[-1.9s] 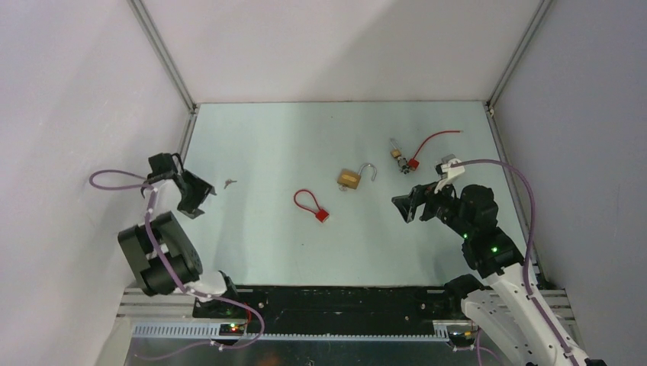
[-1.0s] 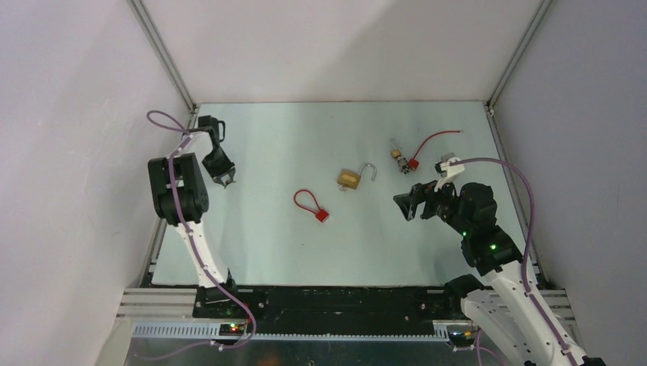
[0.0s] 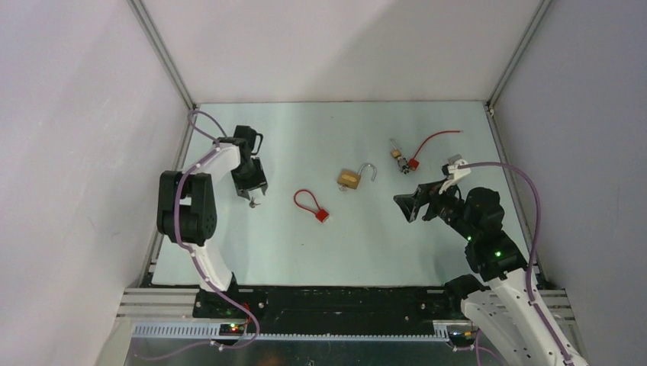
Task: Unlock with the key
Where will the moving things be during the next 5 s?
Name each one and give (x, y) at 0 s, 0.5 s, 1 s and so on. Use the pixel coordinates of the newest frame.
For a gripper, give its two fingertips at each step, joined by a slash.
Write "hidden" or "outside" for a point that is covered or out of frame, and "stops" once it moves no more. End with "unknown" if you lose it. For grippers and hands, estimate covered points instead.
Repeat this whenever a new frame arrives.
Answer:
small silver keys: (254, 203) (256, 206) (264, 216) (300, 228) (326, 229) (340, 222) (343, 220) (343, 217) (343, 210) (348, 204) (349, 202)
robot's left gripper: (249, 198)/(262, 194) (249, 203)/(255, 201) (260, 214)/(260, 214) (294, 221)/(294, 221) (330, 217)/(330, 217) (338, 214)/(338, 214) (341, 212)/(341, 212) (340, 210)/(340, 210) (324, 203)/(343, 193) (334, 191)/(346, 189) (346, 188)/(354, 187)
robot's right gripper: (396, 196)/(418, 186) (399, 202)/(420, 192) (396, 206)/(416, 199) (365, 224)/(382, 215) (352, 225)/(364, 219) (348, 218)/(353, 215) (345, 218)/(348, 216) (344, 217)/(344, 217) (346, 212)/(346, 212) (350, 204)/(350, 204) (352, 200)/(352, 200)

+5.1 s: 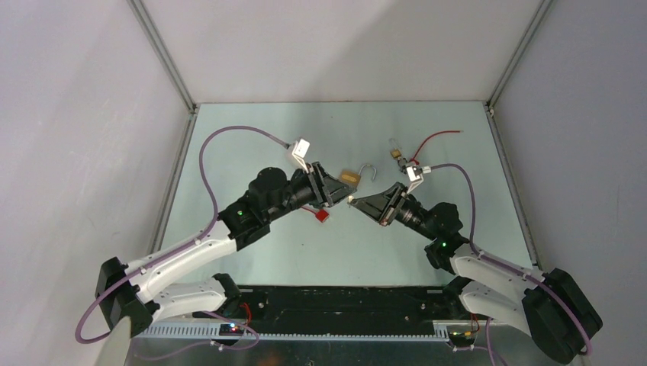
robot's left gripper: (348, 187)/(355, 187) (353, 189)/(354, 189) (345, 190)/(345, 190) (349, 193)/(349, 193) (349, 191)/(349, 191) (345, 188)/(345, 188) (345, 187)/(345, 187) (345, 182)/(345, 182) (345, 178)/(345, 178) (343, 177)/(344, 177) (309, 183)/(321, 176)
robot's right gripper: (353, 199)/(353, 199) (354, 197)/(354, 197) (360, 197)/(362, 193) (356, 196)/(357, 194) (350, 195)/(350, 195) (358, 189)/(358, 189) (352, 196)/(354, 191) (346, 193)/(347, 189) (345, 190)/(345, 189) (347, 188)/(347, 188) (355, 186)/(355, 186)

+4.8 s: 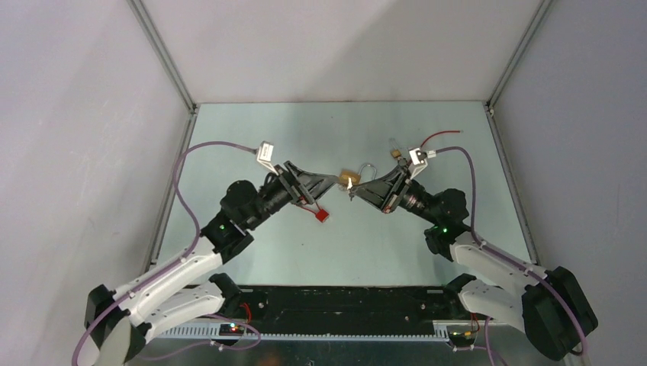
small silver keys: (351, 189) (359, 196) (364, 206) (367, 209) (368, 209) (365, 212) (352, 220) (338, 220) (329, 218) (323, 218) (321, 218)
red cable padlock: (311, 205) (311, 205) (311, 205) (311, 205) (311, 205) (309, 206) (308, 190) stops
robot's left gripper: (323, 177)/(335, 175) (293, 199)/(308, 184) (305, 214)/(324, 201) (312, 220)/(327, 211) (312, 217)/(324, 210) (313, 215)/(320, 211) (310, 197)/(317, 192) (310, 193)/(317, 188) (308, 198)/(316, 193) stops
robot's right gripper: (352, 186)/(352, 186) (359, 192)/(359, 192) (365, 203)/(365, 203) (370, 208)/(370, 208) (370, 208)/(370, 208) (367, 209)/(367, 209) (352, 217)/(352, 217) (336, 213)/(336, 213) (329, 215)/(329, 215) (322, 218)/(322, 218) (321, 216)/(321, 216)

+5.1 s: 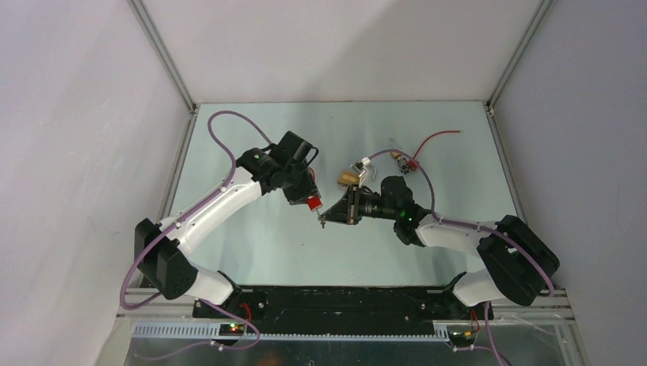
small silver keys: (321, 218) (321, 218) (322, 217) (322, 216) (322, 216) (323, 217) (325, 216) (325, 216) (327, 214) (332, 208) (337, 202)
red cable padlock: (309, 188) (309, 186) (309, 186) (309, 186) (309, 187) (310, 189) (310, 188) (309, 189) (312, 188) (318, 184) (323, 180)
robot's left gripper: (309, 200)/(318, 196) (310, 198)/(318, 194) (309, 198)/(318, 194) (310, 198)/(318, 194) (309, 198)/(318, 195) (310, 201)/(319, 197) (311, 199)/(320, 196) (310, 201)/(318, 196) (314, 200)/(322, 195) (323, 194)/(331, 190) (325, 191)/(334, 187)
robot's right gripper: (321, 216)/(321, 216) (321, 216)/(321, 216) (322, 215)/(322, 215) (322, 213)/(322, 213) (322, 213)/(322, 213) (323, 214)/(323, 214) (325, 212)/(325, 212) (325, 211)/(325, 211) (327, 211)/(327, 211) (336, 202)/(336, 202) (336, 197)/(336, 197)

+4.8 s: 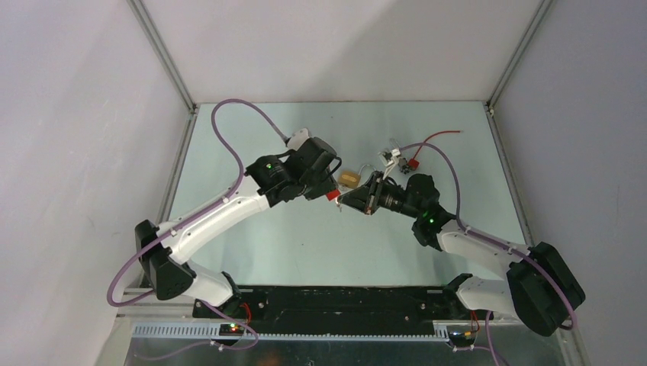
small silver keys: (338, 202) (335, 200) (335, 201) (336, 202) (337, 202) (337, 201) (337, 201) (337, 201) (338, 189) (339, 168) (337, 161)
red cable padlock: (323, 181) (320, 178) (320, 178) (320, 178) (320, 178) (320, 178) (320, 177) (320, 176) (320, 164) (320, 142) (319, 135)
robot's left gripper: (327, 190)/(336, 186) (324, 187)/(333, 183) (325, 186)/(332, 180) (325, 186)/(332, 180) (324, 191)/(331, 185) (324, 191)/(331, 185) (323, 190)/(330, 184) (323, 190)/(330, 184) (325, 178)/(332, 172) (327, 156)/(334, 150) (326, 146)/(333, 140)
robot's right gripper: (339, 196)/(339, 196) (335, 194)/(335, 194) (338, 189)/(341, 188) (336, 186)/(341, 182) (340, 184)/(343, 181) (339, 195)/(340, 194) (340, 199)/(341, 198) (338, 198)/(338, 198) (339, 185)/(339, 185) (341, 162)/(341, 162) (339, 153)/(339, 153)

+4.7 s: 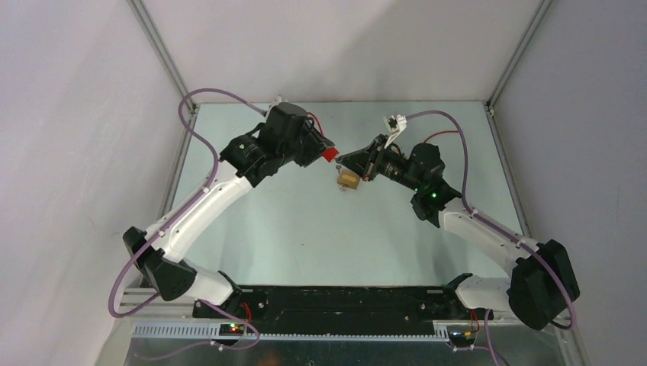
robot's right gripper: (338, 158)/(338, 158) (338, 150)/(338, 150) (337, 147)/(337, 147) (336, 150)/(336, 150) (339, 155)/(339, 155) (340, 165)/(346, 162) (340, 169)/(347, 164) (342, 172)/(345, 170) (342, 170)/(342, 169) (340, 171)/(340, 171) (338, 167)/(338, 167)

